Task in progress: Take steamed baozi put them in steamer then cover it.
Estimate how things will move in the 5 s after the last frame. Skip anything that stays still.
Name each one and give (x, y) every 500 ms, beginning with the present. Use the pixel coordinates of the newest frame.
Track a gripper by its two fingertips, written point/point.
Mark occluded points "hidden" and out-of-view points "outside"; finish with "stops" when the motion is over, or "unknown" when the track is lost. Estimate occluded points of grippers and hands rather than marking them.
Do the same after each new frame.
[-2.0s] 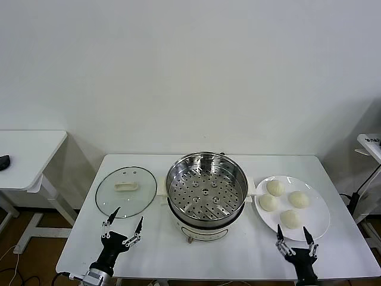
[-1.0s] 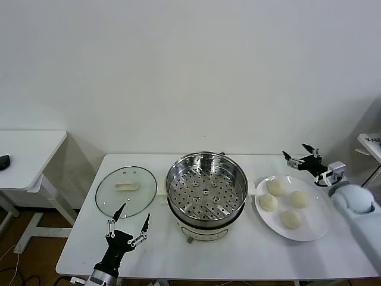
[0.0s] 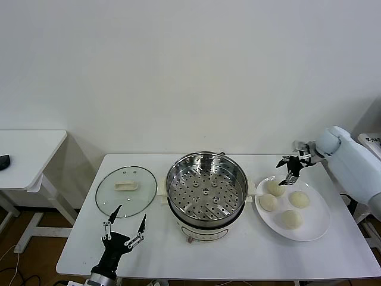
white baozi: (276, 188) (276, 188) (269, 173) (263, 159) (248, 154) (221, 164) (208, 171) (206, 173) stops
robot's right gripper: (280, 167)/(282, 185) (278, 175)/(282, 193) (275, 180)/(279, 195) (273, 163)/(279, 178) (236, 140)/(249, 152) (207, 160)/(223, 165) (202, 172)/(218, 175) (199, 170)/(221, 174) (231, 148)/(249, 164) (265, 165)/(275, 184) (271, 188)/(279, 207)

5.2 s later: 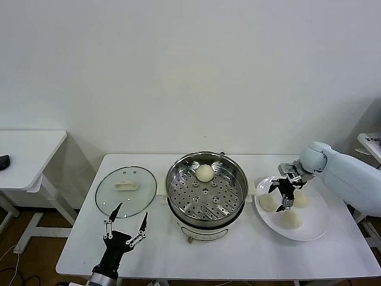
white baozi: (268, 202) (268, 202) (263, 183) (249, 167) (207, 169) (190, 183) (188, 190) stops
robot's right gripper: (272, 192)/(279, 211) (270, 193)/(276, 211) (270, 188)/(275, 203) (251, 154)/(259, 169) (205, 162)/(214, 177) (191, 175)/(199, 190) (188, 181)/(198, 198) (193, 172)/(205, 192) (245, 158)/(256, 179) (285, 185)/(295, 206) (296, 205)/(305, 227)

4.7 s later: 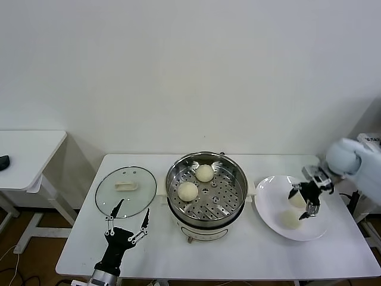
white baozi: (291, 219) (291, 219) (289, 214) (277, 188) (242, 174) (216, 189) (211, 205) (209, 209) stops
robot's right gripper: (292, 197)/(302, 219) (294, 206)/(303, 228) (291, 209)/(298, 227) (284, 189)/(292, 205) (235, 158)/(251, 171) (205, 187)/(224, 191) (203, 207)/(222, 206) (200, 210)/(224, 207) (205, 189)/(230, 191) (251, 149)/(268, 168) (296, 164)/(304, 184)

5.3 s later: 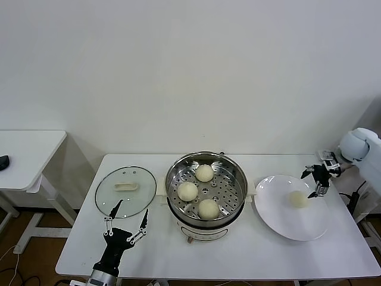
white baozi: (299, 199) (299, 199) (299, 197) (297, 194) (273, 164) (230, 170) (227, 182) (227, 188) stops
robot's left gripper: (121, 199)/(148, 209) (120, 200)/(147, 209) (120, 200)/(147, 209) (121, 199)/(148, 208) (123, 197)/(149, 206) (122, 195)/(149, 205) (120, 195)/(147, 204) (119, 195)/(146, 204) (119, 195)/(146, 204) (120, 192)/(147, 202) (121, 187)/(148, 198)
robot's right gripper: (305, 177)/(311, 197) (302, 186)/(307, 205) (300, 190)/(304, 206) (301, 187)/(304, 201) (273, 154)/(279, 169) (230, 161)/(238, 175) (224, 174)/(233, 188) (224, 180)/(235, 194) (216, 172)/(228, 191) (189, 132)/(190, 156) (248, 90)/(226, 105)

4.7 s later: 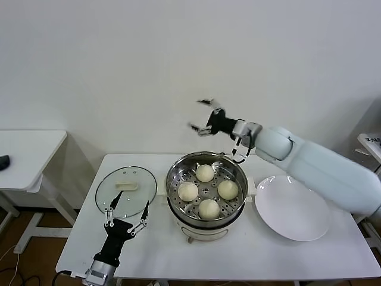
glass lid with cream handle: (126, 192) (126, 192) (126, 192) (126, 192) (126, 192) (126, 192) (126, 192) (126, 192) (126, 192) (124, 192) (114, 183)
robot's left gripper: (121, 191)/(148, 201) (120, 184)/(146, 195) (115, 184)/(130, 198) (115, 180)/(122, 194) (118, 176)/(123, 189) (121, 172)/(126, 185) (122, 169)/(127, 182) (123, 167)/(127, 180) (125, 170)/(127, 177) (126, 174)/(126, 176) (115, 167)/(116, 169)
robot's right gripper: (199, 101)/(189, 125) (278, 106)/(253, 114) (314, 160)/(288, 160) (319, 184)/(292, 182) (321, 191)/(294, 189) (320, 194)/(293, 192) (318, 195)/(292, 193) (317, 194)/(291, 193) (317, 194)/(291, 192) stops

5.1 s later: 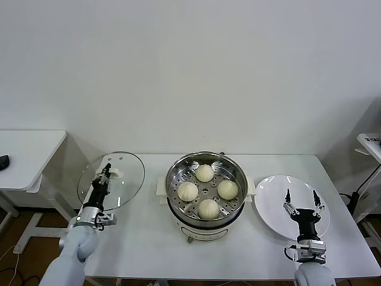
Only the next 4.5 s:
glass lid with cream handle: (111, 181) (117, 169) (158, 167) (185, 180) (201, 184) (208, 184) stops
robot's left gripper: (111, 163)/(112, 165) (110, 148)/(112, 150) (148, 141)/(150, 143) (184, 153)/(185, 156) (201, 158)/(201, 161) (210, 157)/(210, 160) (210, 160)/(210, 162) (209, 162)/(209, 164) (207, 162)/(207, 165) (207, 159)/(206, 168)

